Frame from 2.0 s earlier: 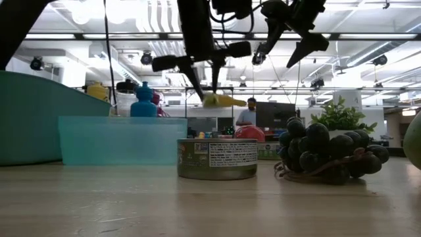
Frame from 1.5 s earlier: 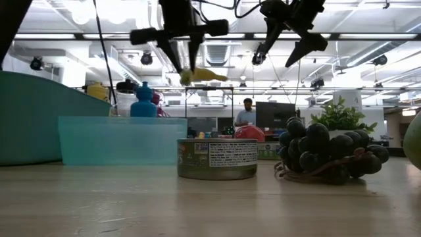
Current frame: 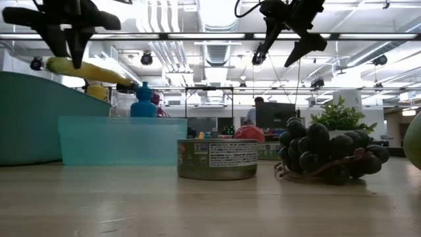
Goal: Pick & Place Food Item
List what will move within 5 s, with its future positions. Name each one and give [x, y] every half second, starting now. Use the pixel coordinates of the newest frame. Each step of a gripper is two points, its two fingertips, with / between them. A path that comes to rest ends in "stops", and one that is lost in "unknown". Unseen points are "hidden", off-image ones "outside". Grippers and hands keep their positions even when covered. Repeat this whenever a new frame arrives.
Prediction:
yellow toy corn cob: [87, 71] [62, 86] hidden hidden hidden hidden hidden hidden hidden hidden hidden
robot's left gripper: [68, 68]/[79, 69] [40, 81]/[50, 83] [18, 92]/[29, 95] [18, 112]/[30, 114] [22, 113]/[35, 114] [17, 112]/[42, 115] [43, 104]/[64, 104] [106, 73]/[117, 71] [128, 60]/[133, 60] [146, 34]/[152, 29] [153, 21]/[158, 13]

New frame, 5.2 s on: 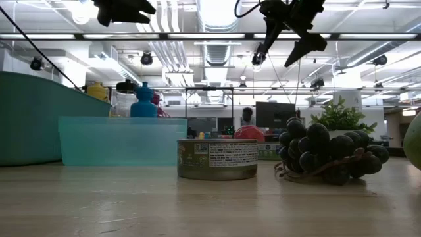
robot's right gripper: [264, 52]/[285, 66] [264, 52]/[285, 66] [264, 52]/[285, 66] [267, 54]/[282, 65] [245, 39]/[256, 51] [236, 62]/[254, 74] [237, 95]/[260, 102] [234, 117]/[260, 121] [233, 130]/[259, 133] [235, 140]/[261, 141] [236, 139]/[262, 141]

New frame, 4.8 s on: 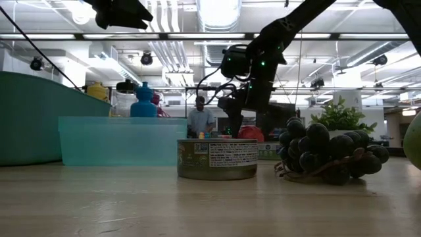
round red toy cabbage: [249, 140] [249, 140] [249, 140] [246, 121] [240, 88] [226, 53] [203, 27] [174, 9] [130, 20] [77, 49] [23, 79]
robot's right gripper: [235, 139]/[261, 141] [237, 140]/[260, 141] [237, 140]/[261, 141] [237, 125]/[260, 128] [230, 83]/[252, 92] [220, 41]/[242, 57] [193, 14]/[217, 39] outside/[191, 24] outside/[150, 31] outside/[76, 39] outside/[36, 85]

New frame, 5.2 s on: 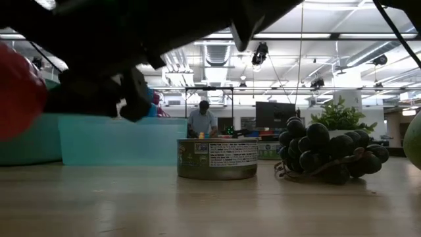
round red toy cabbage: [2, 91] [13, 132] [12, 133] [9, 132] [4, 133] [0, 134] stops
robot's right gripper: outside/[36, 102] outside/[59, 136] outside/[55, 136] outside/[57, 135] outside/[58, 133] outside/[81, 71] outside/[173, 22] outside/[220, 26] stops

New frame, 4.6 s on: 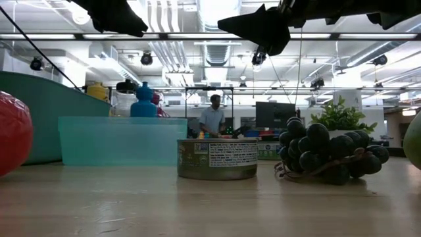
robot's left gripper: [144, 35]/[148, 29] [144, 36]/[148, 28] [132, 42]/[133, 29] [115, 30]/[112, 12] [61, 46]/[55, 25] [32, 38]/[31, 15] [15, 42]/[13, 16] [17, 43]/[21, 17] [20, 44]/[20, 19] [20, 46]/[20, 16] [21, 43]/[19, 15]

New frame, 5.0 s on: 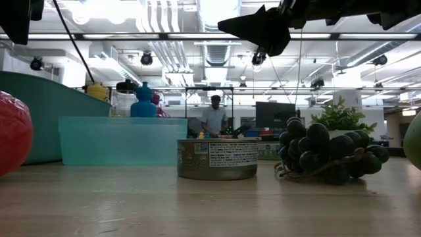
robot's left gripper: [21, 43]/[19, 15] [21, 43]/[19, 14] [21, 43]/[18, 14] [21, 43]/[17, 14] [9, 41]/outside [34, 43]/outside [72, 41]/[29, 23] [80, 40]/[38, 26] [76, 40]/[49, 20] [57, 42]/[54, 15] outside

